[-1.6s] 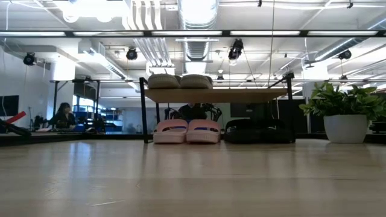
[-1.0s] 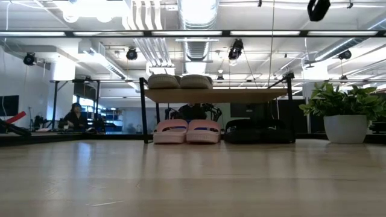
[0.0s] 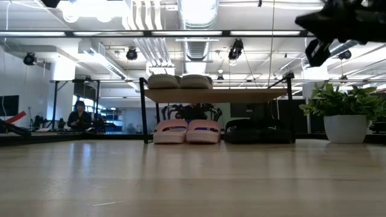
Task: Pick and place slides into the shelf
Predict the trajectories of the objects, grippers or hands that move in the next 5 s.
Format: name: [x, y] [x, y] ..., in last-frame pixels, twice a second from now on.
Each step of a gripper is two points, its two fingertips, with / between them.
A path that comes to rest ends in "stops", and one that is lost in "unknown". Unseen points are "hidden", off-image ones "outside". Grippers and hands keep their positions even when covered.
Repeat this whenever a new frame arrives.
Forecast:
robot's left gripper: outside outside outside outside outside outside [87, 20]/[85, 5] outside outside outside [95, 35]/[83, 18]
robot's right gripper: [294, 21]/[294, 21] [295, 27]/[295, 27] [294, 37]/[294, 37] [294, 33]/[294, 33] [292, 36]/[292, 36] [289, 43]/[289, 43] [289, 43]/[289, 43] [289, 43]/[289, 43] [289, 22]/[289, 22] [280, 29]/[280, 29] [278, 22]/[278, 22]

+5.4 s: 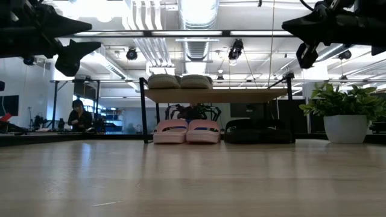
robot's left gripper: [97, 39]/[88, 23] [98, 43]/[92, 28] [99, 48]/[94, 33] [99, 41]/[93, 27] [99, 42]/[93, 27] [99, 42]/[93, 28] [100, 48]/[94, 34] stops
robot's right gripper: [280, 27]/[280, 27] [294, 20]/[294, 20] [297, 27]/[297, 27] [301, 32]/[301, 32] [302, 31]/[302, 31] [308, 13]/[308, 14] [311, 7]/[311, 7] [305, 24]/[305, 24] [300, 36]/[300, 36] [301, 52]/[301, 52] [298, 48]/[298, 48]

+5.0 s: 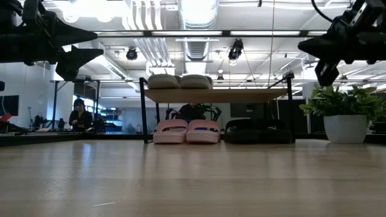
robot's left gripper: [100, 48]/[94, 34] [100, 48]/[94, 34] [100, 48]/[94, 34] [100, 48]/[94, 34] [100, 48]/[94, 34] [100, 48]/[94, 34] [100, 48]/[94, 34] [100, 49]/[94, 35] [101, 52]/[95, 38] [102, 57]/[101, 49] [94, 34]/[81, 25]
robot's right gripper: [298, 48]/[298, 48] [298, 30]/[298, 30] [297, 33]/[297, 33] [296, 46]/[296, 46] [302, 60]/[302, 60] [307, 53]/[307, 53] [306, 62]/[306, 62] [307, 65]/[307, 65] stops

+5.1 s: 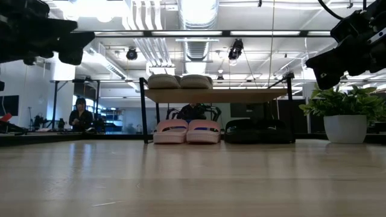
robot's left gripper: [91, 31]/[76, 22] [88, 43]/[68, 35] [90, 47]/[72, 40] [90, 44]/[74, 45] [91, 43]/[74, 25] [93, 38]/[77, 20] [91, 62]/[88, 61] [97, 53]/[97, 53] [98, 54]/[98, 54] [98, 44]/[98, 44] [98, 45]/[98, 45]
robot's right gripper: [307, 65]/[307, 65] [302, 52]/[302, 52] stops

